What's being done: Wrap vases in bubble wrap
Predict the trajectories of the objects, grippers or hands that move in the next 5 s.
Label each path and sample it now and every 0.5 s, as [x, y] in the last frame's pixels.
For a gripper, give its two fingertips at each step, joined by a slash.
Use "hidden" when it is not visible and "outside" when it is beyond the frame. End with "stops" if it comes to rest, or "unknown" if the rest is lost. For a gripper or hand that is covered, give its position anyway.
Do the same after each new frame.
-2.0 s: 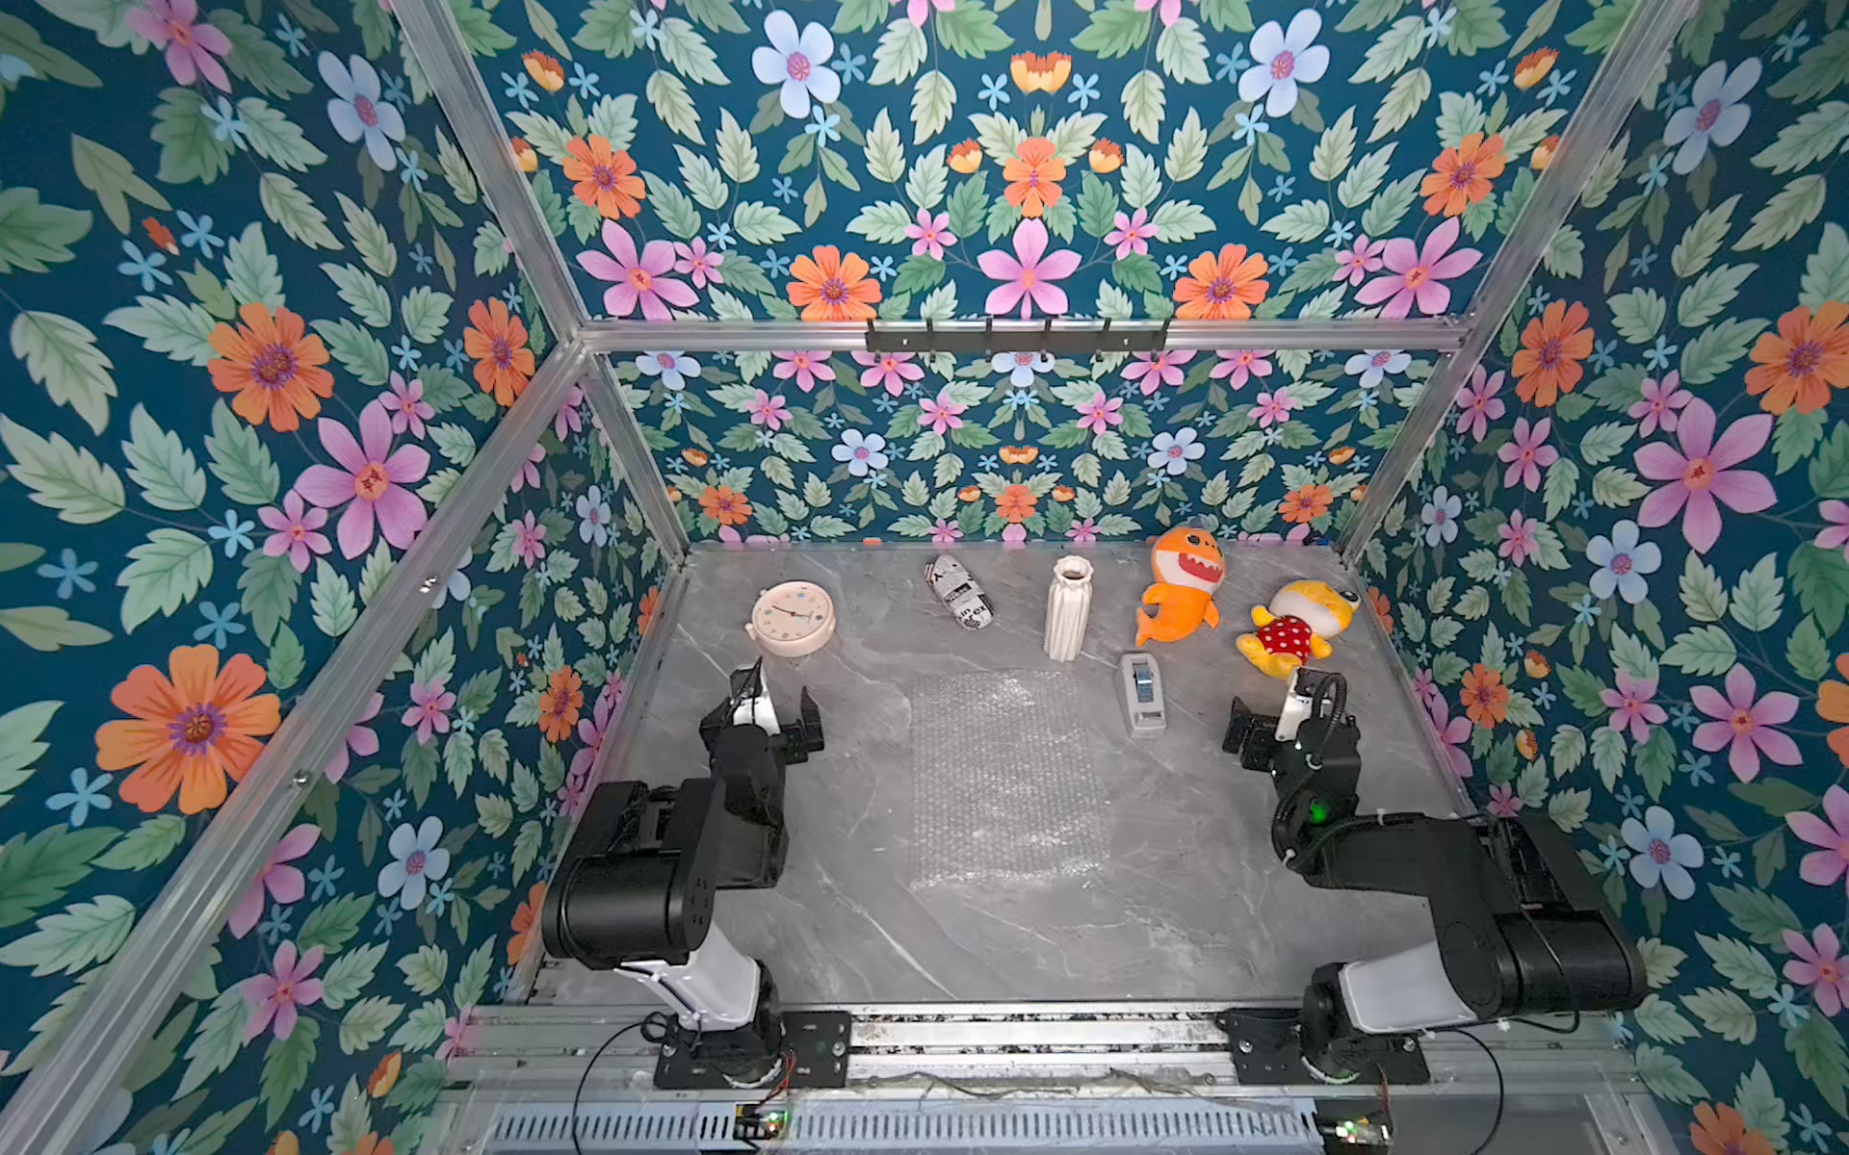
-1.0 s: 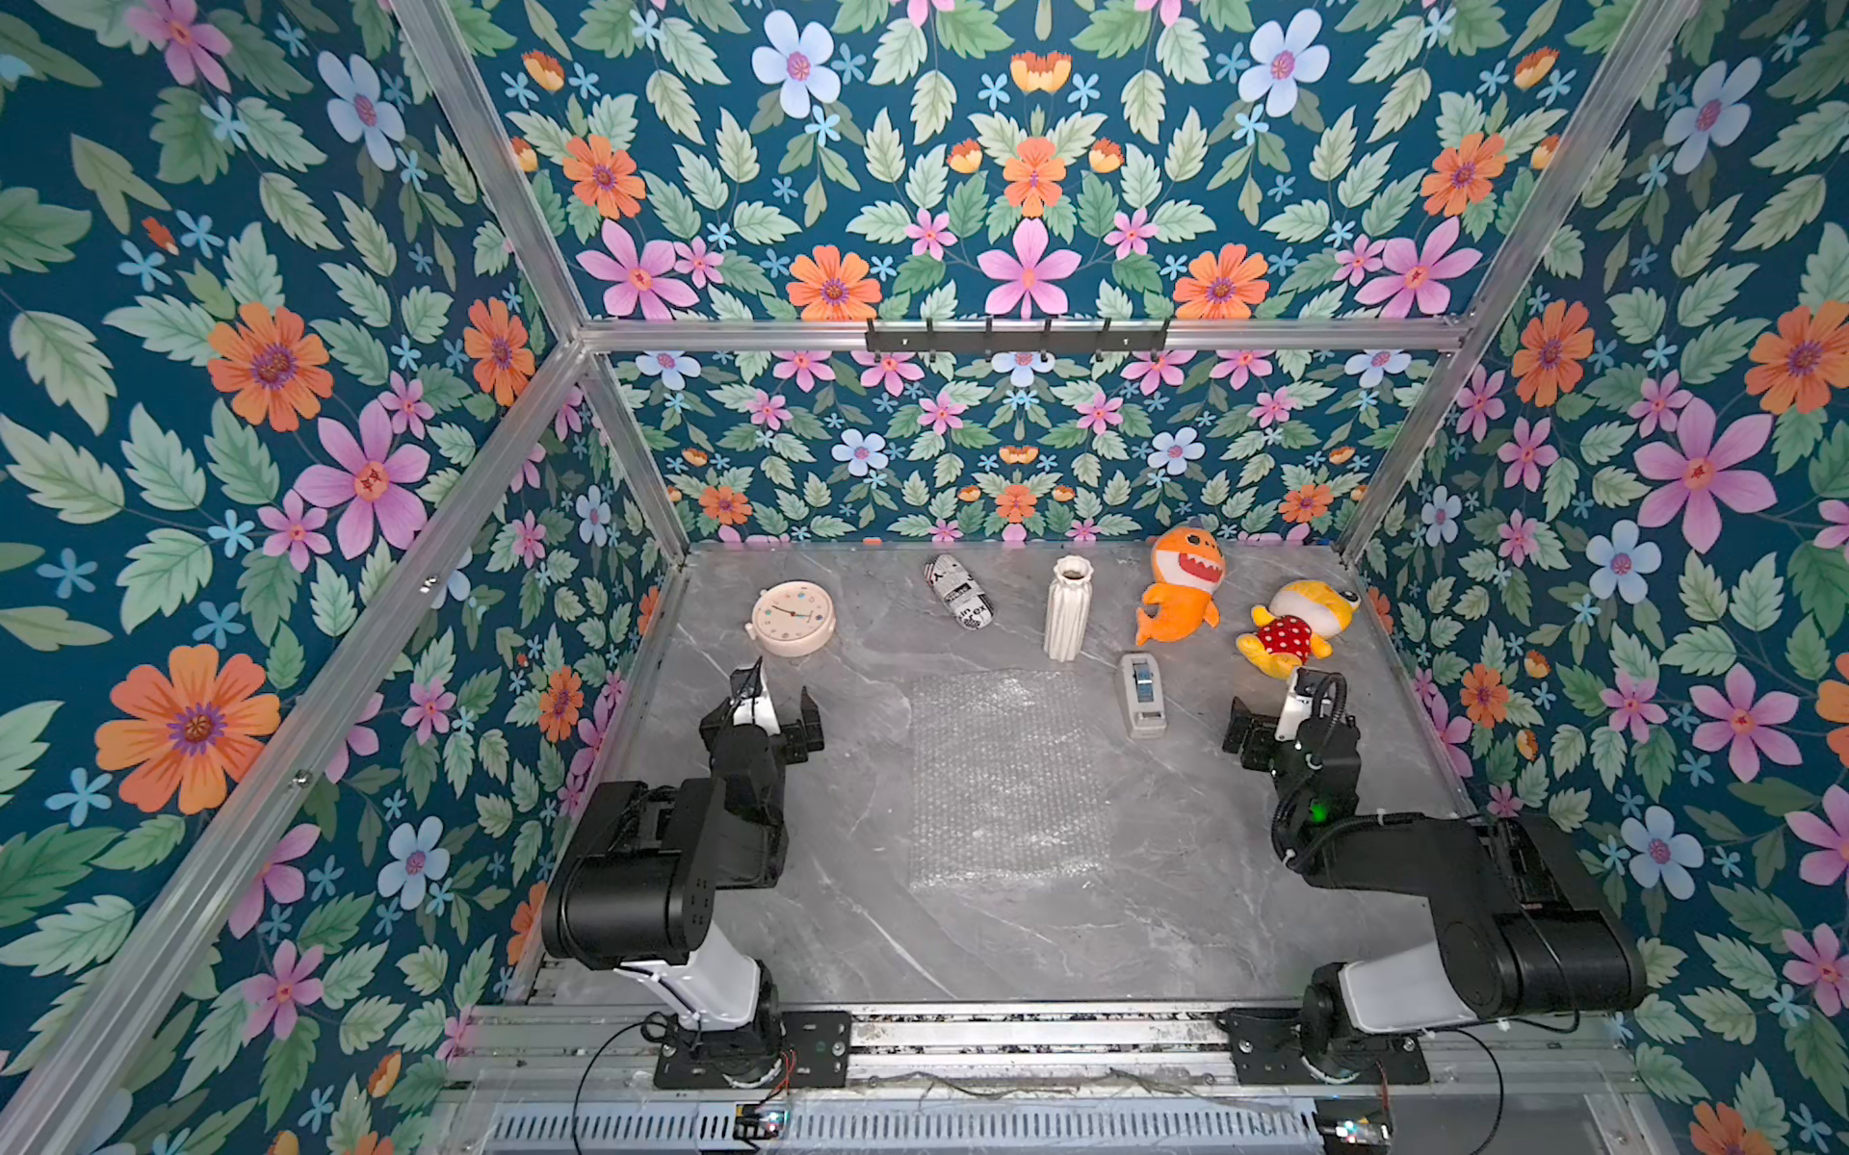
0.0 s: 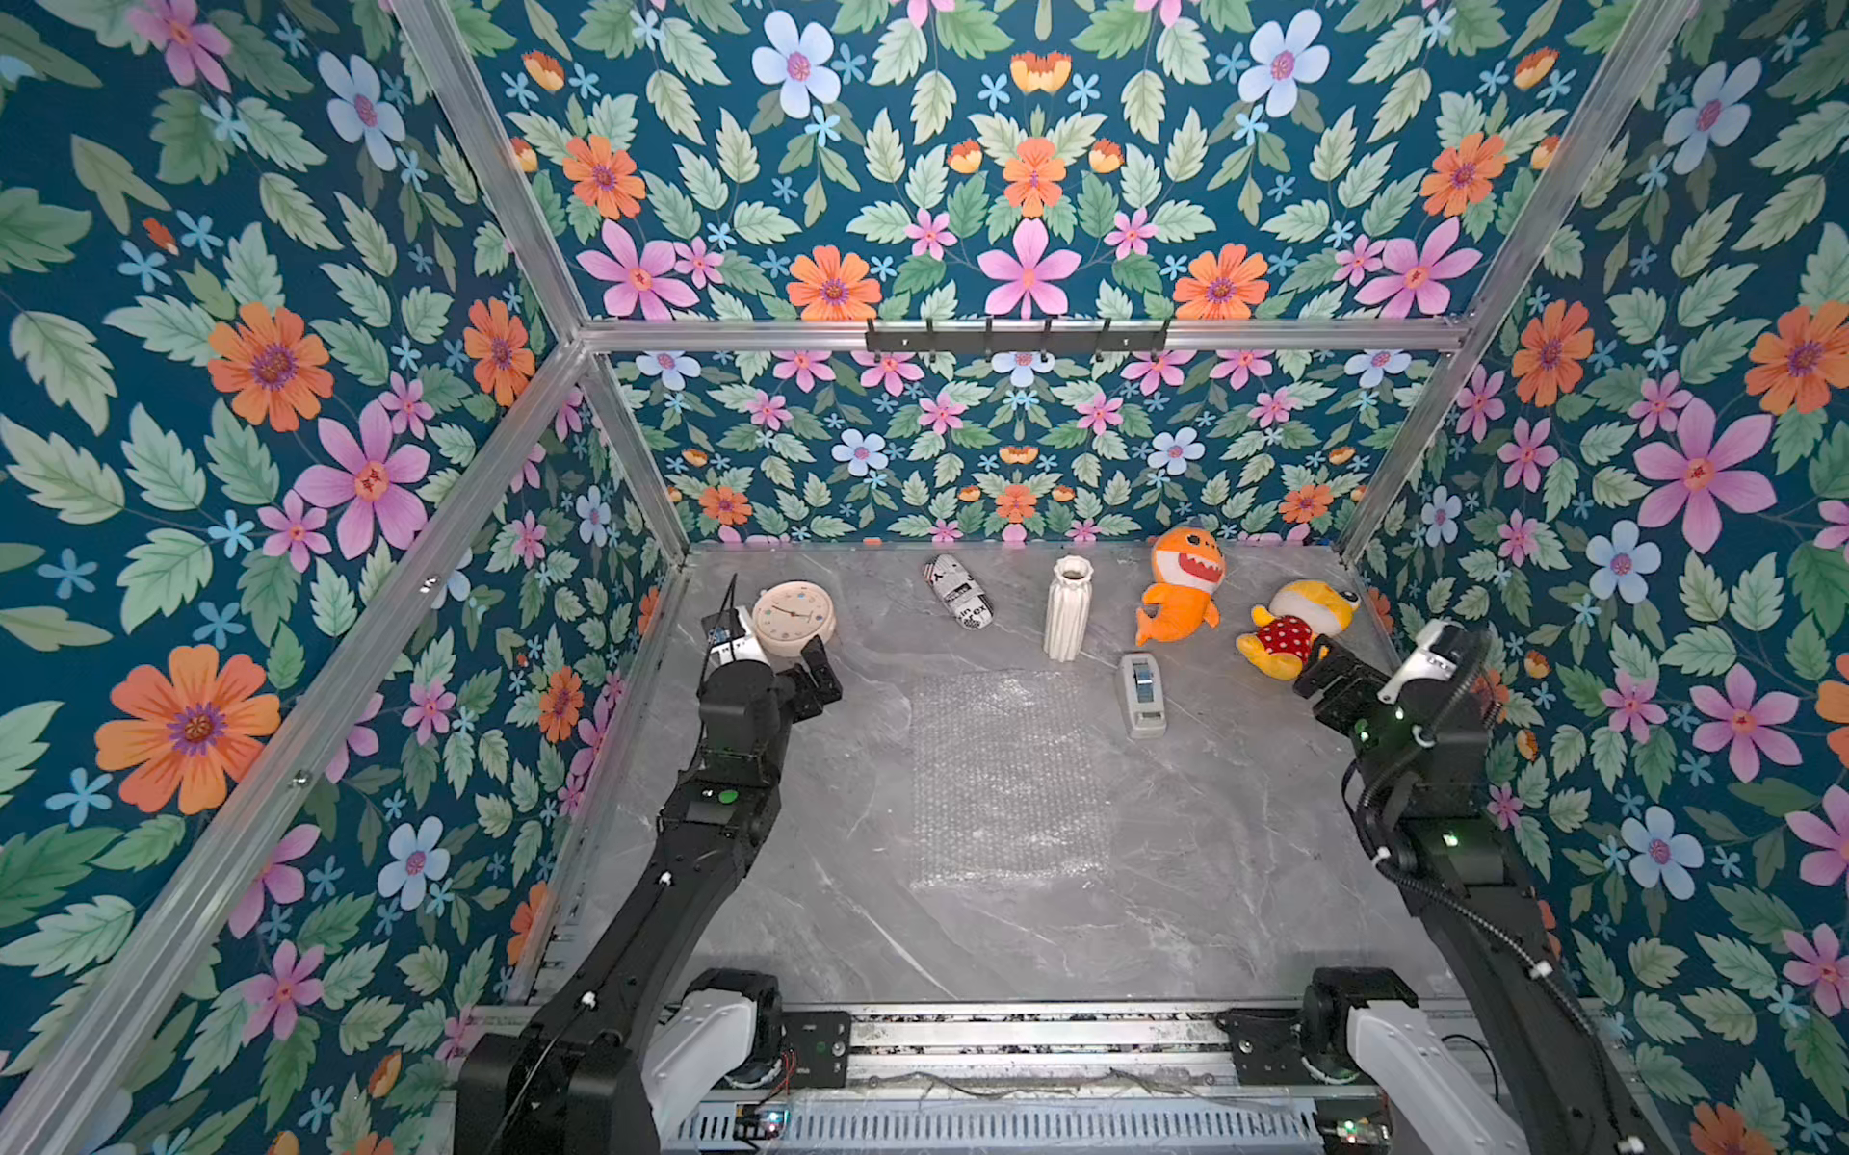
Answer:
white ribbed vase: [1069, 609] [1069, 609] [1069, 609] [1064, 610] [1058, 611] [1060, 609] hidden [1037, 784] [1028, 809] [1021, 821] [1015, 828]
robot's left gripper: [744, 664]/[815, 639] [815, 725]/[871, 702] [857, 744]/[912, 723] [884, 736]/[937, 715] [883, 728]/[934, 707] [889, 717]/[938, 697] [828, 747]/[875, 715] [816, 770]/[865, 738] [821, 769]/[868, 737] [818, 761]/[867, 732] [799, 770]/[851, 741]
robot's right gripper: [1319, 640]/[1388, 680] [1163, 640]/[1220, 655] [1069, 597]/[1116, 598] [1043, 598]/[1091, 593] [1042, 601]/[1077, 597] [1050, 587]/[1085, 577] [1023, 711]/[1048, 675] [1026, 801]/[1038, 758] [1010, 843]/[1028, 782] stops

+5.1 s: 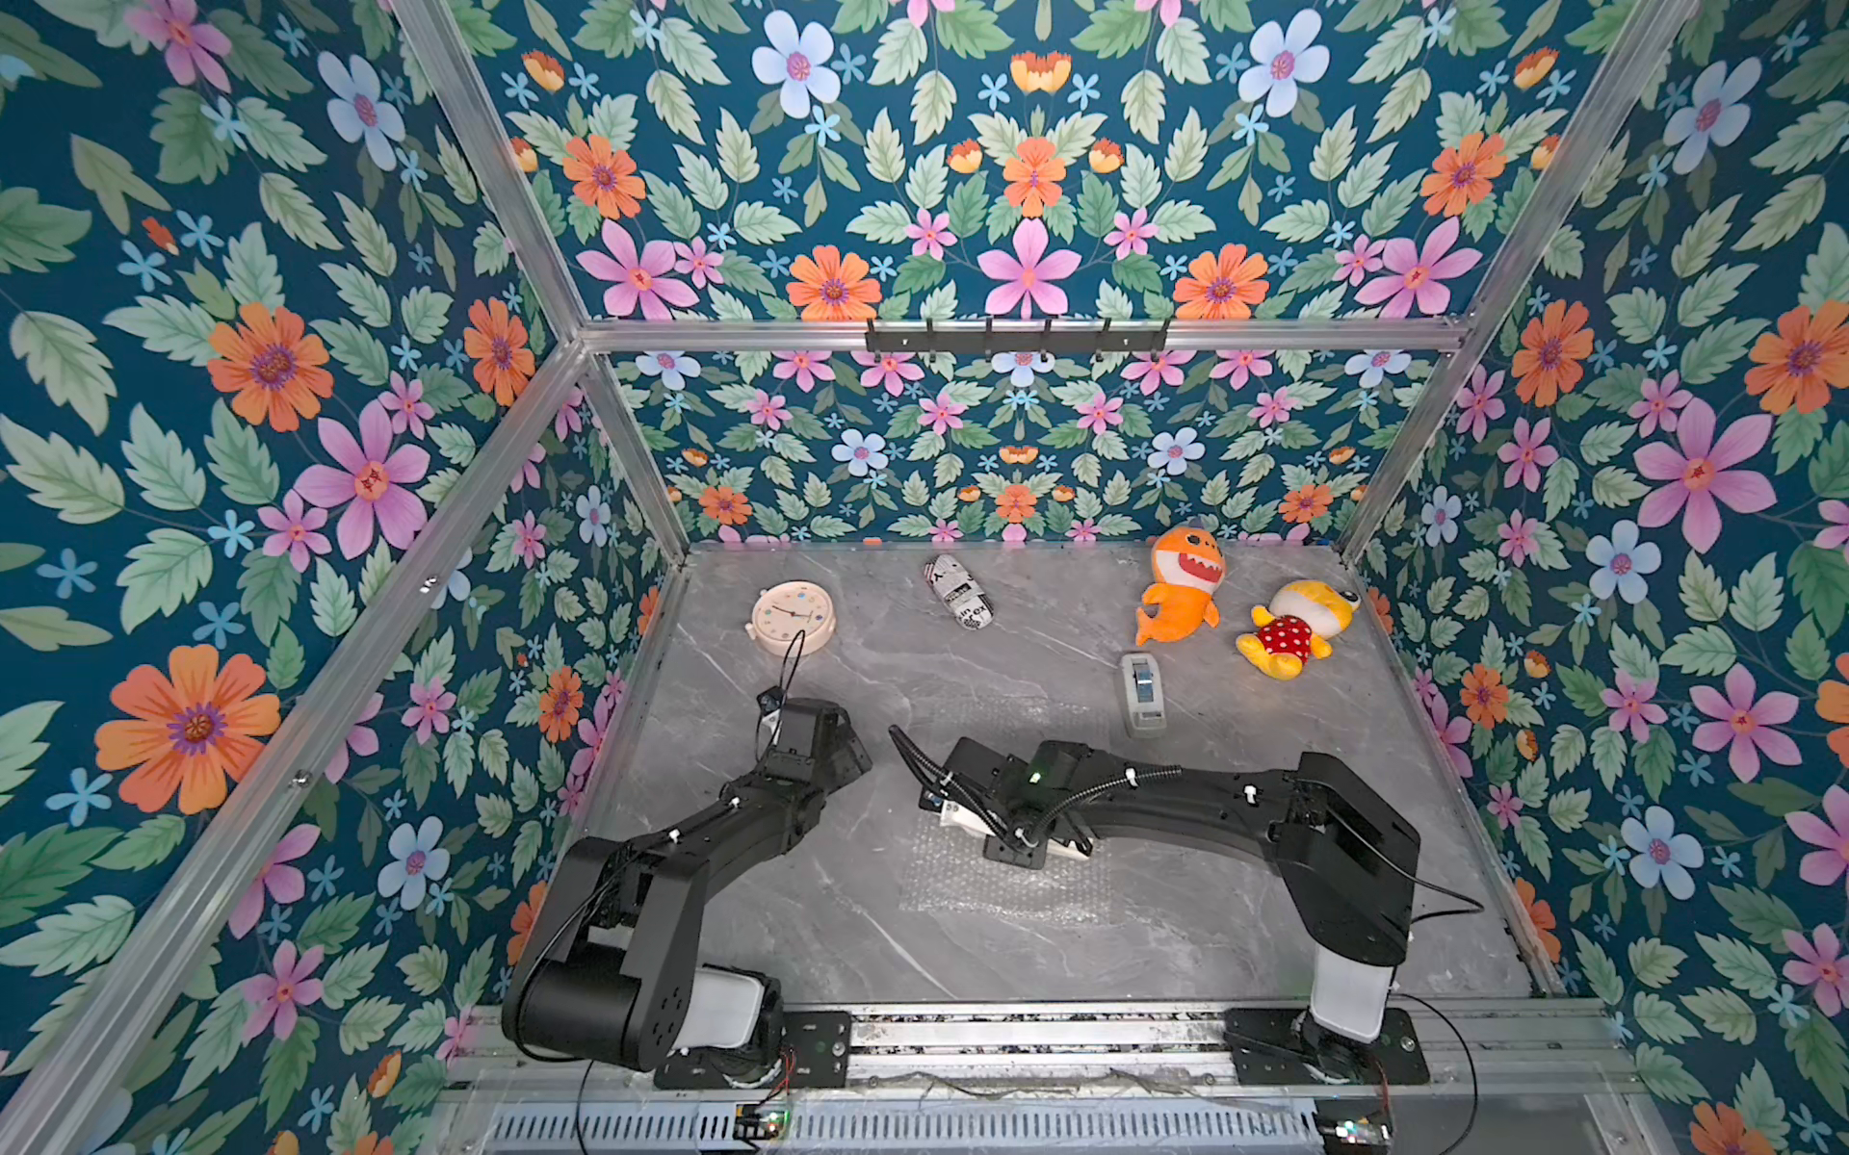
bubble wrap sheet: [1003, 806] [1003, 806] [1003, 806] [1003, 806] [1003, 806] [1003, 806] [1003, 801] [1008, 779] [1011, 767] [1011, 766] [1011, 781]
robot's left gripper: [800, 772]/[851, 742] [803, 767]/[855, 737] [808, 757]/[858, 727] [814, 757]/[864, 728] [813, 762]/[863, 734] [813, 756]/[863, 729] [863, 697]/[915, 679] [910, 704]/[960, 692] [909, 711]/[961, 700] [855, 724]/[917, 711] [885, 753]/[947, 742]
robot's right gripper: [1012, 841]/[1021, 796] [1015, 862]/[1022, 817] [1001, 854]/[1014, 791] [1009, 895]/[1024, 841] [1001, 932]/[1014, 886] [1011, 910]/[1016, 897] [1012, 879]/[1012, 878] [1023, 831]/[1024, 830] [1019, 779]/[1022, 774] [1018, 760]/[1028, 748] [1010, 765]/[1022, 753]

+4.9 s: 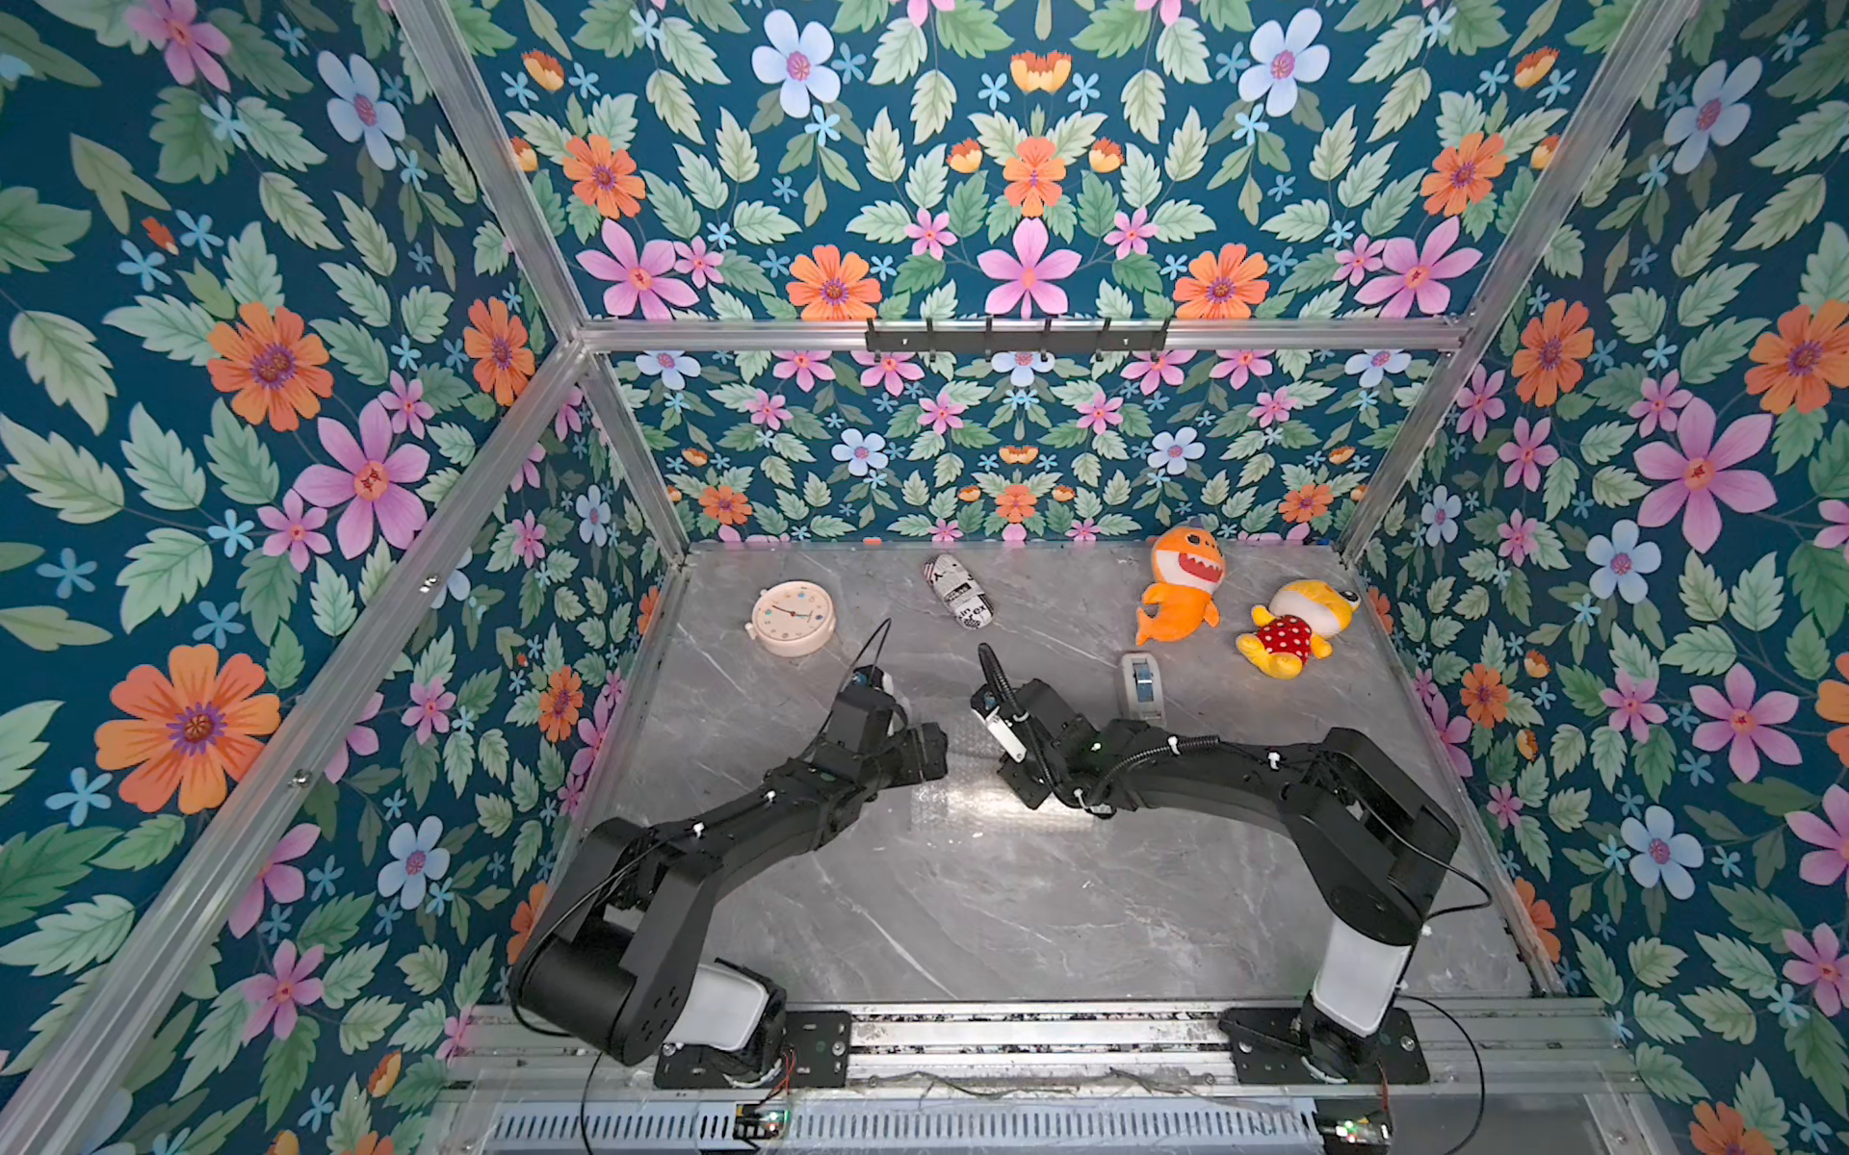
robot's left gripper: [880, 749]/[942, 738] [897, 762]/[956, 754] [898, 755]/[955, 745] [900, 751]/[957, 740] [900, 751]/[958, 740] [890, 745]/[951, 733] [855, 708]/[918, 694] [856, 725]/[918, 711] [854, 728]/[916, 714] [845, 758]/[905, 736] [904, 775]/[959, 756]
robot's right gripper: [1010, 765]/[1022, 753] [1012, 765]/[1024, 752] [1014, 753]/[1037, 726] [1004, 836]/[1033, 783] [998, 834]/[1024, 782] [996, 813]/[1017, 774] [991, 815]/[1015, 776] [1003, 832]/[1031, 785] [1016, 844]/[1040, 809] [1011, 837]/[1039, 811] [997, 821]/[1024, 808]

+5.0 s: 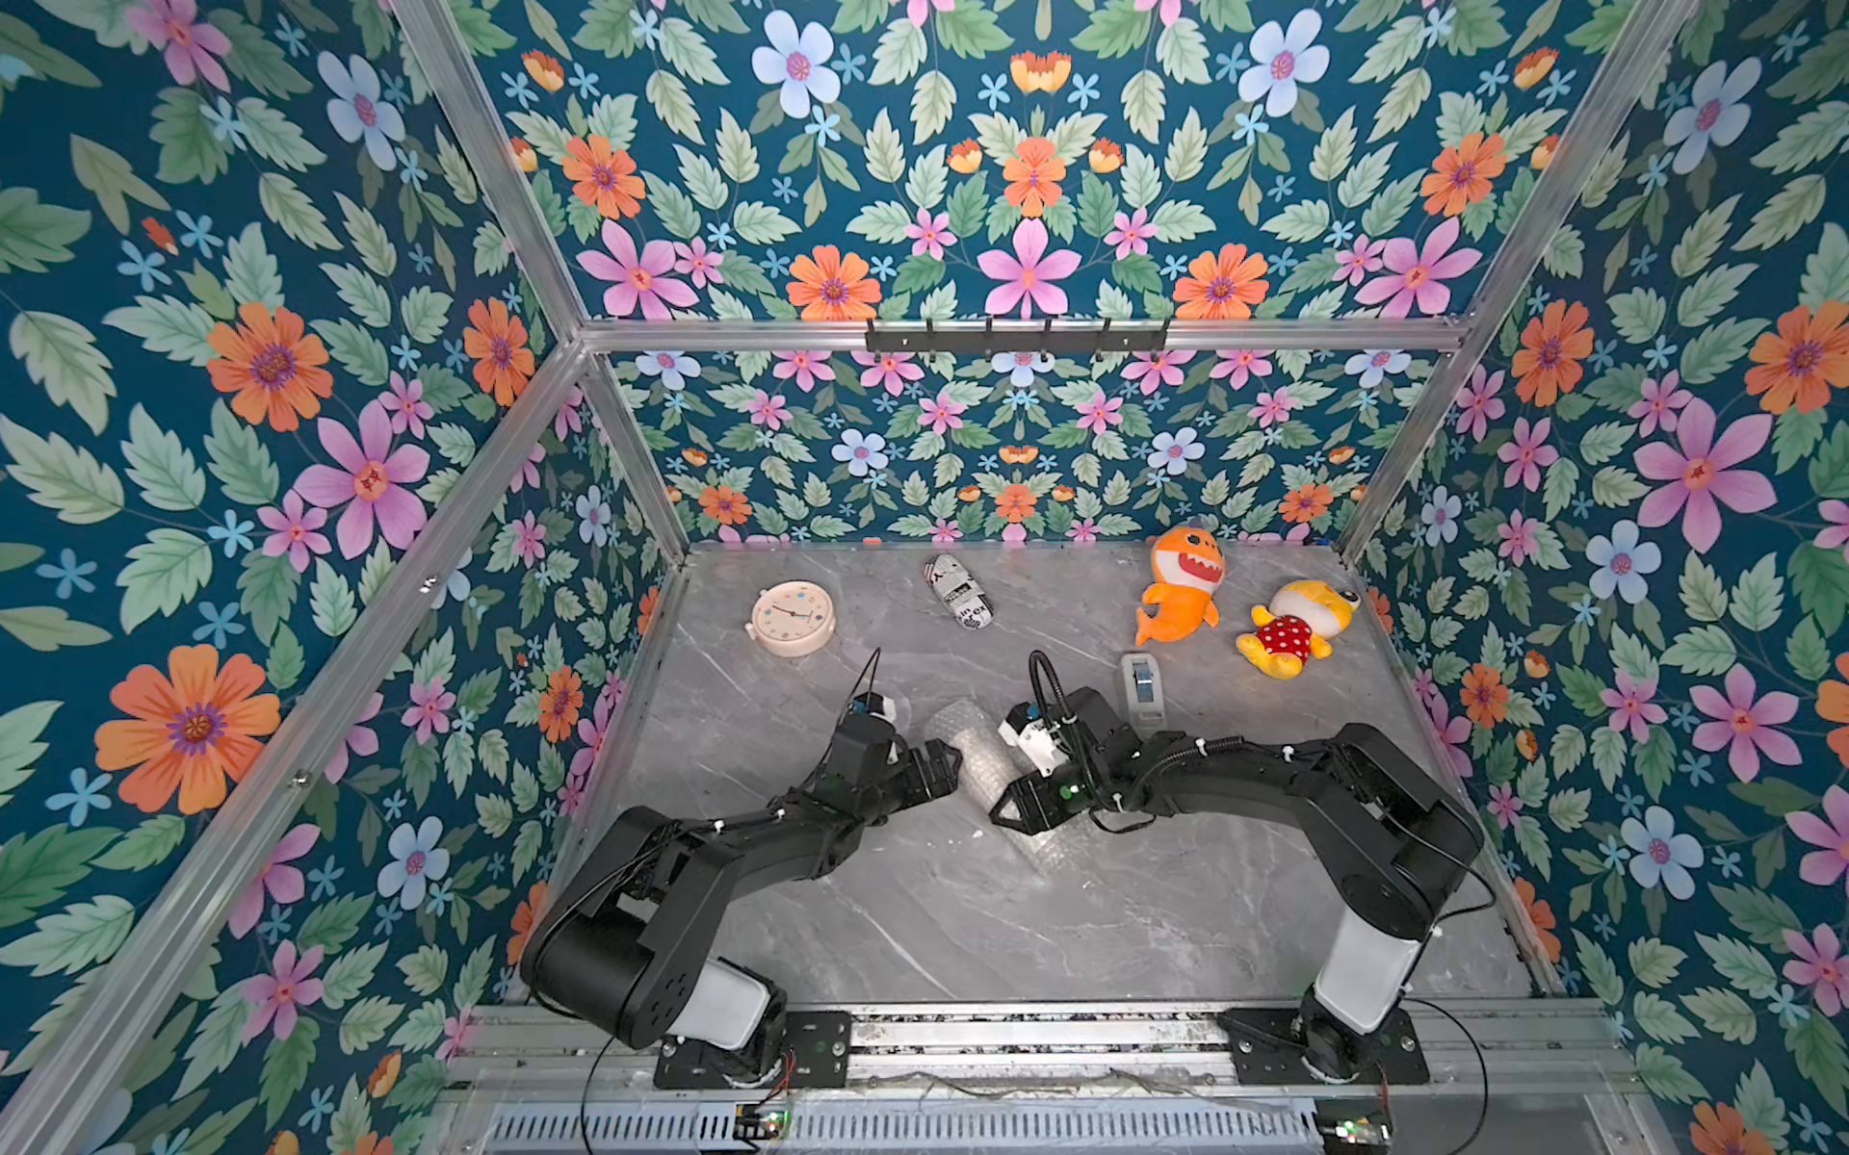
robot's left gripper: [904, 775]/[959, 756] [938, 757]/[988, 743] [944, 751]/[994, 740] [948, 749]/[998, 739] [925, 751]/[988, 738] [880, 749]/[943, 728] [927, 782]/[978, 761] [984, 773]/[1011, 749] [1007, 761]/[1026, 737] [1014, 759]/[1024, 743] [1028, 755]/[1047, 745]
robot's right gripper: [997, 821]/[1024, 808] [996, 820]/[1023, 806] [1008, 823]/[1049, 799] [1005, 846]/[1044, 806] [1007, 840]/[1036, 811] [1008, 830]/[1037, 810] [1010, 823]/[1041, 811] [1000, 824]/[1030, 819] [983, 810]/[1009, 807] [983, 818]/[1012, 812] [1059, 789]/[1092, 788]

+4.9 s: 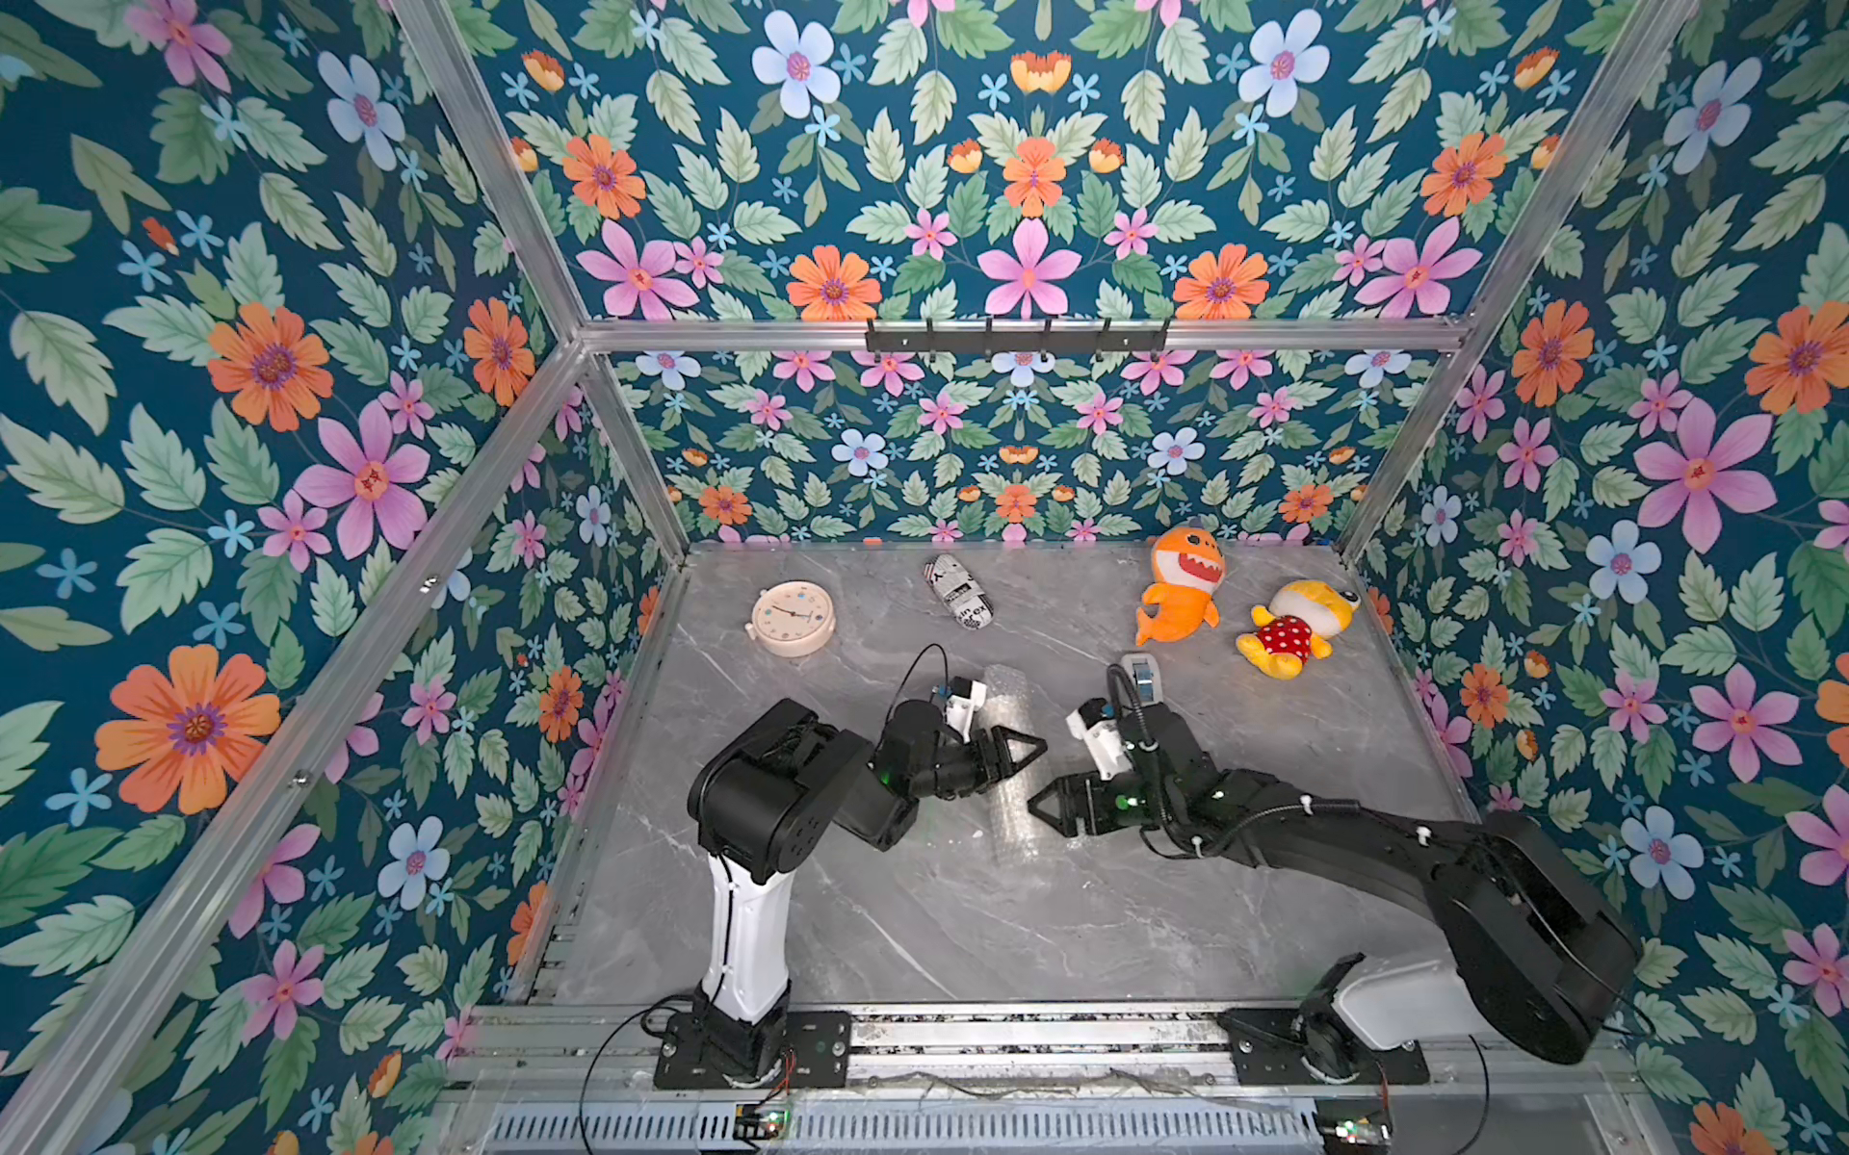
robot's right gripper: [1029, 806]/[1071, 798] [1064, 770]/[1081, 776] [1049, 764]/[1064, 772] [1046, 772]/[1050, 775] [1052, 766]/[1052, 766] [1054, 764]/[1055, 764] [1042, 750]/[1052, 756] [1025, 745]/[1035, 752] [1018, 740]/[1028, 746] stops

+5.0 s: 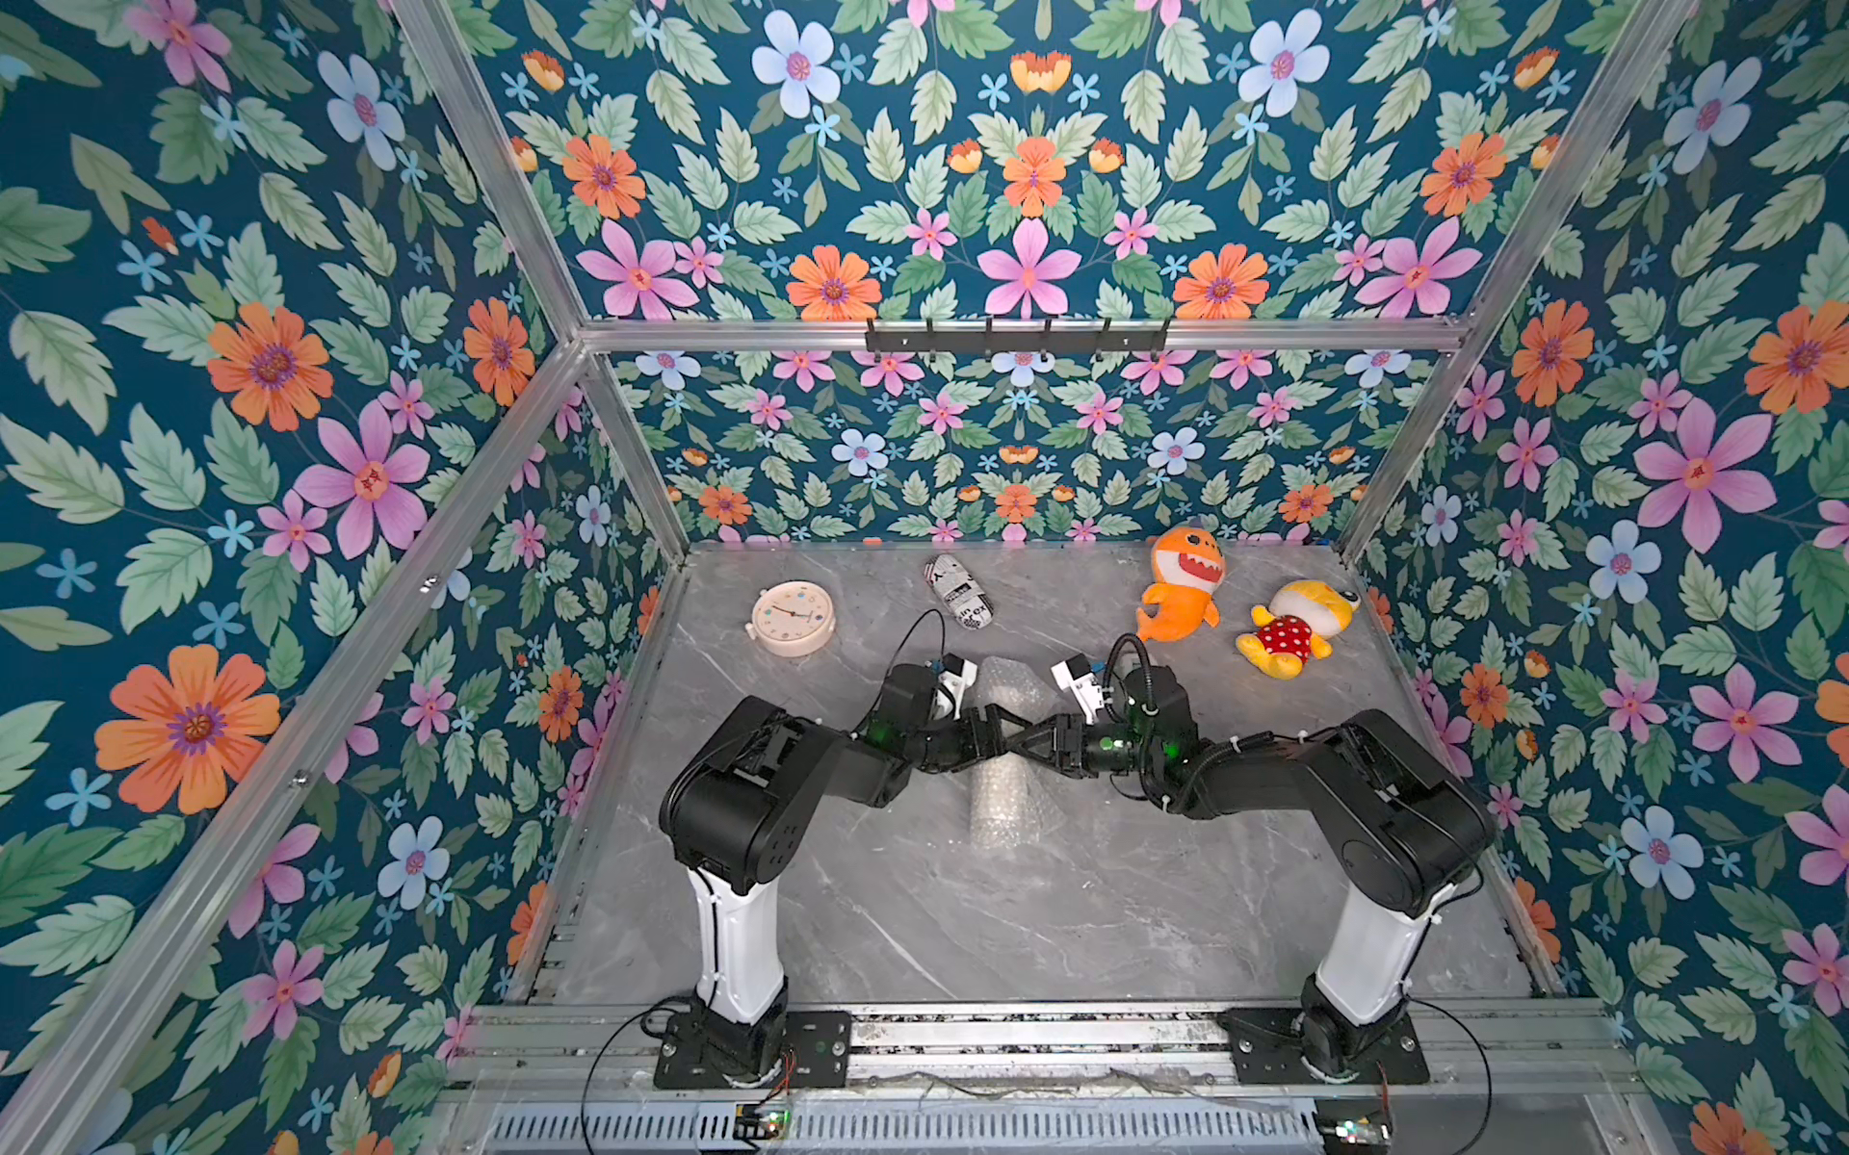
robot's right gripper: [1006, 744]/[1016, 749] [1005, 748]/[1019, 755] [1058, 735]/[1082, 748] [1031, 740]/[1052, 757] [1023, 737]/[1043, 754] [1019, 722]/[1039, 740] [1014, 722]/[1034, 738] [1012, 714]/[1030, 729] stops

